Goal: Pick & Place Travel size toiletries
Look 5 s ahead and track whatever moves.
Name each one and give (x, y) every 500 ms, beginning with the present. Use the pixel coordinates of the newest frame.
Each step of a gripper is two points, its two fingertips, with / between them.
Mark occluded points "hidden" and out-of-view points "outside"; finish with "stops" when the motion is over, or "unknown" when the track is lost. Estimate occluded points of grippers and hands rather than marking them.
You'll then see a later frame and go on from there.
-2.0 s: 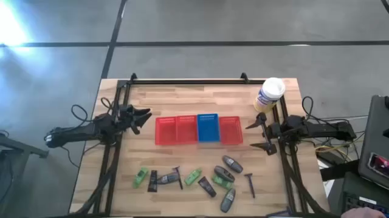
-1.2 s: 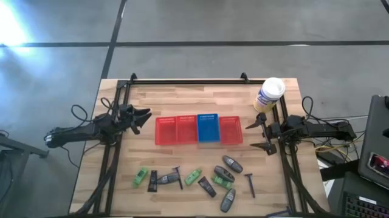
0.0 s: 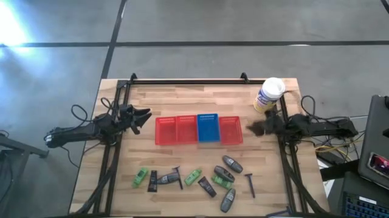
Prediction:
dark disposable razor: (251, 184) (251, 184) (251, 184) (252, 184) hidden (239, 140) (232, 129) (228, 132) stops
robot's left gripper: (149, 110)/(151, 114) (149, 110)/(151, 114) (149, 110)/(151, 114) (149, 110)/(151, 114) (150, 110)/(151, 114) (149, 110)/(151, 114) (150, 110)/(151, 114) (150, 110)/(151, 114) (149, 109)/(150, 113) (149, 109)/(148, 108) (157, 121)/(157, 121)
robot's right gripper: (252, 124)/(245, 128) (253, 167)/(264, 166) (247, 184)/(259, 180) (250, 184)/(254, 183) (249, 177)/(250, 177) (233, 133)/(233, 133) (228, 130)/(230, 130) (227, 130)/(233, 129) (227, 137)/(235, 134) stops

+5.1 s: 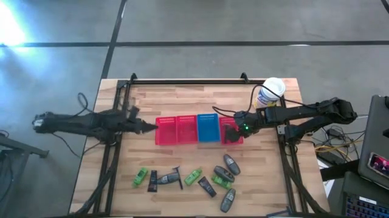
dark disposable razor: (179, 177) (179, 177) hidden hidden hidden hidden hidden hidden hidden (228, 122) (231, 127)
grey oval bottle: (168, 179) (168, 179) (168, 179) (168, 179) (168, 179) (166, 179) (164, 181) (162, 186) (160, 191) (158, 194) (158, 194)
small green bottle: (193, 177) (193, 177) hidden hidden (193, 177) (193, 177) (193, 176) (196, 174) (199, 171) stops
robot's left gripper: (160, 129)/(161, 130) (170, 153)/(174, 158) (192, 173)/(192, 181) (185, 176)/(182, 183) (182, 176)/(177, 183) (183, 176)/(178, 182) (181, 178)/(180, 180) (183, 167)/(183, 168) (209, 136)/(210, 137) (228, 123)/(229, 123) (232, 124)/(233, 124)
robot's right gripper: (227, 138)/(235, 136) (227, 141)/(236, 136) (229, 144)/(235, 137) (230, 145)/(235, 137) (229, 144)/(236, 136) (229, 143)/(235, 136) (230, 144)/(235, 137) (233, 139)/(237, 132) (241, 131)/(245, 126) (245, 121)/(249, 117) (246, 120)/(250, 115)

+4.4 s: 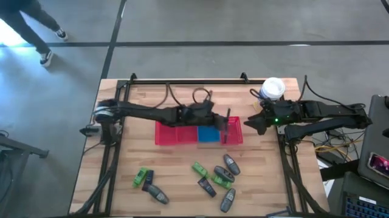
dark disposable razor: (227, 121) (230, 126) (232, 130) stops
robot's left gripper: (227, 118)/(227, 119) (234, 124)/(234, 124) (230, 125)/(233, 125) (235, 131)/(238, 134) (219, 132)/(222, 136) (206, 139)/(209, 143) (189, 139)/(191, 143) (177, 134)/(179, 138) (163, 132)/(164, 135) (158, 131)/(158, 135) (155, 127)/(156, 131)
robot's right gripper: (244, 123)/(248, 119) (246, 120)/(250, 115) (246, 120)/(250, 115) (248, 124)/(253, 118) (249, 130)/(251, 122) (260, 131)/(259, 122) (267, 132)/(266, 125) (266, 131)/(264, 124) (262, 134)/(261, 127) stops

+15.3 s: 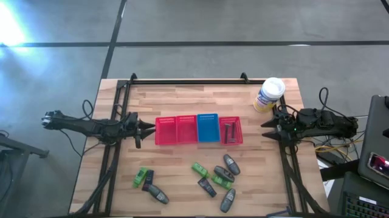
grey oval bottle: (232, 165) (232, 165) (232, 165) (232, 165) (232, 165) (232, 165) (232, 165) (233, 164) (231, 155) (218, 137) (207, 127)
robot's right gripper: (262, 135)/(260, 127) (262, 136)/(260, 126) (267, 112)/(262, 106) (274, 105)/(267, 100) (240, 137)/(240, 138) (233, 161)/(242, 157) (228, 169)/(238, 163) (228, 168)/(237, 161) (230, 168)/(235, 163) (208, 128)/(214, 127) (201, 128)/(209, 127)

